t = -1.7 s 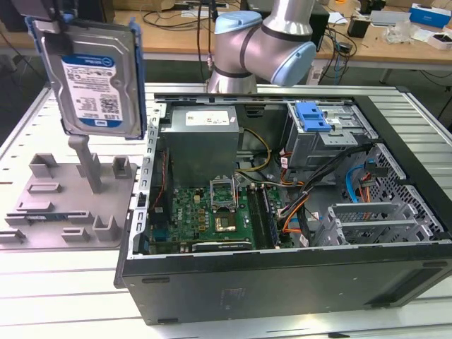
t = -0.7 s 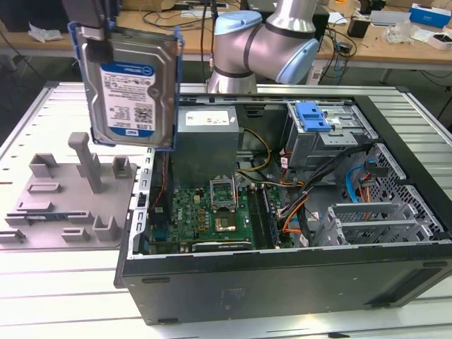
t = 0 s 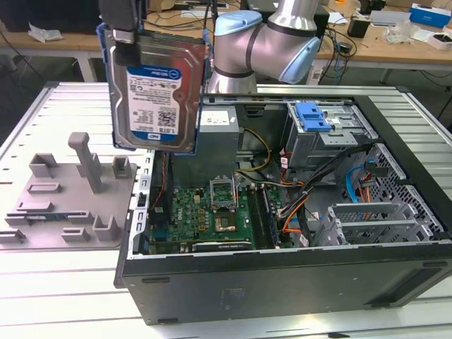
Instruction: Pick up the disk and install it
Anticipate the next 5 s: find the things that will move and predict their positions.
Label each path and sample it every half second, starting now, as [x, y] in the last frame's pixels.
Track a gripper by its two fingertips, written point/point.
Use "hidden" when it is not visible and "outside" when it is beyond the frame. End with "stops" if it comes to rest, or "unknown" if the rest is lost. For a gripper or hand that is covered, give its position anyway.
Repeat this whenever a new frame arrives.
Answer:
hard disk in blue caddy: [156, 90] [175, 94] [194, 97] [215, 98] [235, 100] [252, 101] [268, 102] [284, 103] [298, 105] [303, 106] [304, 106]
gripper: [129, 61]/[124, 71] [146, 63]/[142, 72] [170, 67]/[168, 75] [183, 67]/[182, 76] [204, 68]/[205, 77] [227, 70]/[231, 78] [244, 70]/[249, 78] [263, 72]/[270, 79] [282, 73]/[290, 81] stops

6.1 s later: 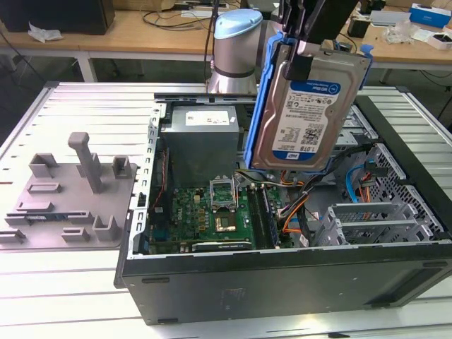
hard disk in blue caddy: [305, 107] [308, 106] [311, 104] [313, 106] [315, 111] [316, 117] [318, 122] [319, 127] [319, 127] [326, 135] [342, 139]
gripper: [283, 74]/[291, 81] [291, 73]/[299, 81] [288, 74]/[295, 84] [289, 76]/[296, 88] [292, 85]/[299, 98] [293, 91]/[301, 106] [294, 96]/[301, 111] [294, 99]/[301, 115] [294, 100]/[301, 115] [300, 108]/[307, 124] [322, 113]/[331, 130]

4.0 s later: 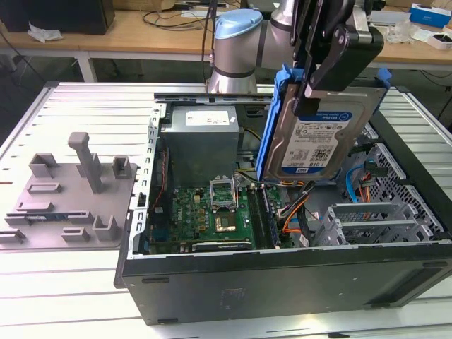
hard disk in blue caddy: [319, 127] [326, 135] [342, 139] [360, 143] [378, 148] [394, 152] [410, 156] [412, 158] stops
gripper: [294, 100]/[301, 115] [300, 108]/[307, 124] [322, 113]/[331, 130] [335, 116]/[345, 133] [354, 120]/[365, 137] [377, 125]/[390, 142] [399, 128]/[413, 145] [401, 131]/[416, 148] stops

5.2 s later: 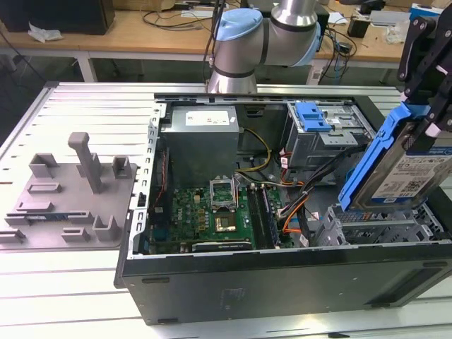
hard disk in blue caddy: [412, 159] [412, 159] [411, 159] [410, 160] [409, 160] [408, 161] [408, 162] [408, 164] [408, 165] stops
gripper: [400, 130]/[413, 147] [399, 131]/[413, 148] [398, 132]/[412, 149] [396, 132]/[410, 149] [395, 132]/[408, 149] [394, 133]/[408, 150] [393, 135]/[407, 151] [393, 136]/[407, 152] [394, 137]/[408, 154] stops

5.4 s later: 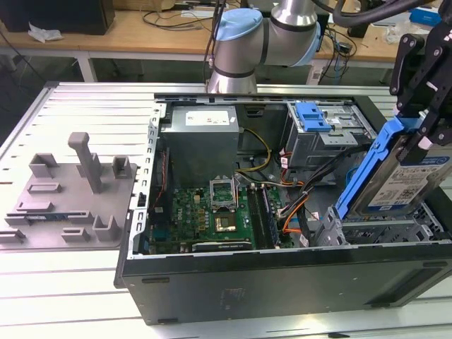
hard disk in blue caddy: [407, 169] [404, 173] [402, 176] [400, 179] [397, 183] [394, 187] [390, 192] [384, 201] [367, 223] [360, 232] [360, 232]
gripper: [394, 142]/[407, 159] [392, 145]/[406, 162] [390, 149]/[403, 166] [388, 153]/[401, 170] [386, 156]/[398, 173] [382, 162]/[394, 179] [379, 167]/[390, 184] [376, 173]/[387, 190] [374, 177]/[385, 194] [371, 173]/[388, 199] [371, 173]/[388, 199]

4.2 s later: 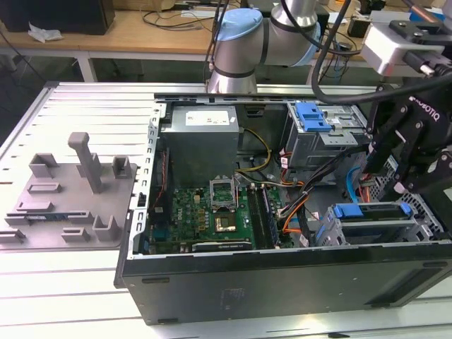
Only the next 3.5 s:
gripper: [373, 176]/[386, 196] [371, 173]/[388, 199] [371, 173]/[388, 199] [371, 173]/[388, 199] [371, 173]/[388, 199] [369, 170]/[385, 194] [361, 155]/[376, 177] [366, 151]/[381, 171]

